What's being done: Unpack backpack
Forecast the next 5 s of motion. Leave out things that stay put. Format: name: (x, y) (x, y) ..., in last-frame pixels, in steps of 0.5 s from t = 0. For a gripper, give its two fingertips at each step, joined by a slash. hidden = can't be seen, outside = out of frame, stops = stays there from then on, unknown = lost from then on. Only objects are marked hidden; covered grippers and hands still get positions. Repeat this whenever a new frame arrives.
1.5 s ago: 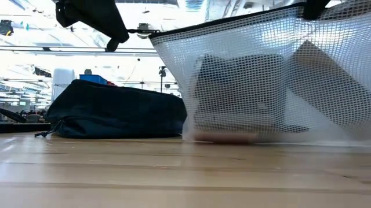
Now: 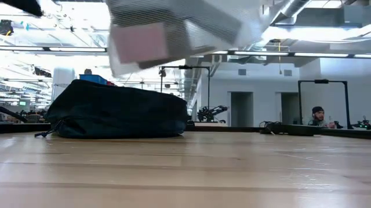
white mesh zipper pouch: (184, 22) (154, 52) (142, 85) (134, 104) (134, 104) (134, 104) (134, 105) (133, 111) (133, 118) (203, 95) (220, 82)
navy blue backpack: (117, 112) (117, 112) (117, 112) (116, 116) (116, 116) (116, 116) (116, 116) (114, 120) (111, 123) (148, 118) (167, 120)
left gripper: (42, 13)/(40, 16) (34, 40)/(31, 44) (34, 40)/(31, 44) (33, 39)/(30, 43) (26, 39)/(23, 44) (18, 42)/(14, 47) (17, 41)/(13, 46) (16, 40)/(13, 45) (16, 40)/(13, 45) (21, 42)/(17, 47) (46, 52)/(42, 56)
right gripper: outside (141, 22)/(145, 24) (118, 58)/(124, 62) (114, 50)/(123, 62) (109, 30)/(116, 39) (79, 54)/(85, 59) (86, 78)/(90, 84) (95, 107)/(103, 113) (129, 133)/(135, 135) (209, 87)/(214, 90) outside

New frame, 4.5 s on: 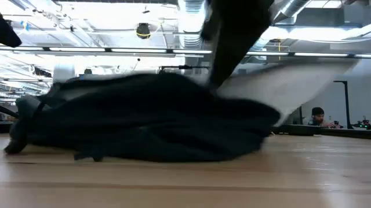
white mesh zipper pouch: (203, 95) (220, 82) stops
navy blue backpack: (148, 118) (167, 120) (167, 120) (167, 120) (167, 120) (167, 119) (167, 116) (167, 115) (167, 113) (167, 110) (167, 108)
left gripper: (21, 42)/(17, 47) (46, 52)/(42, 56) (77, 37)/(73, 42) (107, 22)/(103, 28) (115, 24)/(112, 29) (123, 26)/(120, 32) (139, 24)/(135, 30) (128, 12)/(123, 18) (139, 20)/(130, 28) (153, 17)/(142, 28) (162, 7)/(152, 20)
right gripper: (209, 87)/(214, 90) outside outside (217, 95)/(227, 97) (202, 86)/(210, 89) (184, 42)/(188, 45) (172, 26)/(175, 30) (171, 22)/(174, 26) (163, 12)/(167, 16) (159, 7)/(163, 12) (158, 7)/(163, 12)

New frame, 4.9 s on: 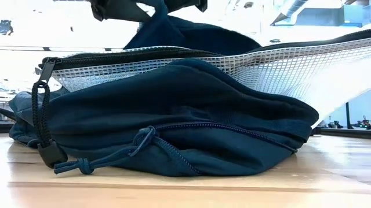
navy blue backpack: (167, 108) (167, 107) (167, 106) (167, 104) (167, 102) stops
left gripper: (161, 5)/(151, 20) (167, 15)/(159, 21) (166, 19)/(160, 18) (155, 10)/(150, 11) (144, 2)/(139, 3) (141, 0)/(136, 1) (140, 0)/(135, 1) (139, 0)/(134, 0) stops
right gripper: (159, 8)/(163, 13) (157, 3)/(161, 8) (160, 0)/(166, 3) (172, 0)/(179, 2) (184, 0)/(192, 0) (186, 0)/(192, 2) (184, 0)/(190, 5) (183, 0)/(188, 7) outside outside (133, 29)/(139, 36)

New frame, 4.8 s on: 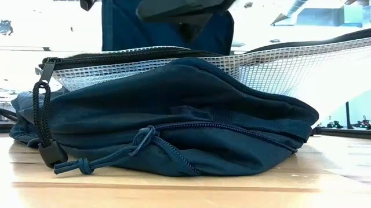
white mesh zipper pouch: (220, 81) (219, 84) (207, 90) (194, 97) (179, 105) (177, 106) (171, 107) (168, 107) (163, 110) (151, 111) (140, 110)
navy blue backpack: (167, 101) (166, 99) (162, 99) (158, 98) (148, 97) (144, 96) (145, 96) (146, 96) (145, 96) (138, 94) (130, 92)
right gripper: (137, 10)/(142, 18) (126, 57)/(133, 61) (128, 70)/(135, 74) (129, 83)/(136, 86) (137, 84)/(144, 87) (136, 66)/(144, 70) (141, 85)/(149, 88) (180, 81)/(185, 83) (187, 87)/(193, 89) (175, 83)/(182, 86) (183, 72)/(189, 74)

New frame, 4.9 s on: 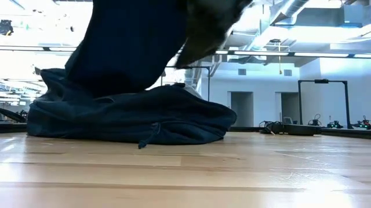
navy blue backpack: (130, 92) (129, 90) (129, 90) (140, 83) (155, 75) (170, 66) (195, 64) (221, 78) stops
right gripper: (174, 66)/(180, 68) (217, 94)/(227, 99) (221, 116)/(228, 120) outside outside outside outside outside outside outside outside

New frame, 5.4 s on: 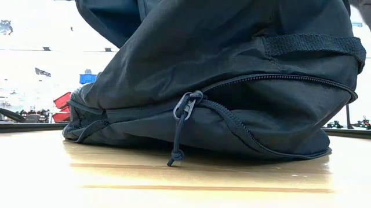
navy blue backpack: (220, 78) (223, 80) (223, 80) (222, 81) (222, 82) (223, 84) (223, 84) (223, 84) (223, 85) stops

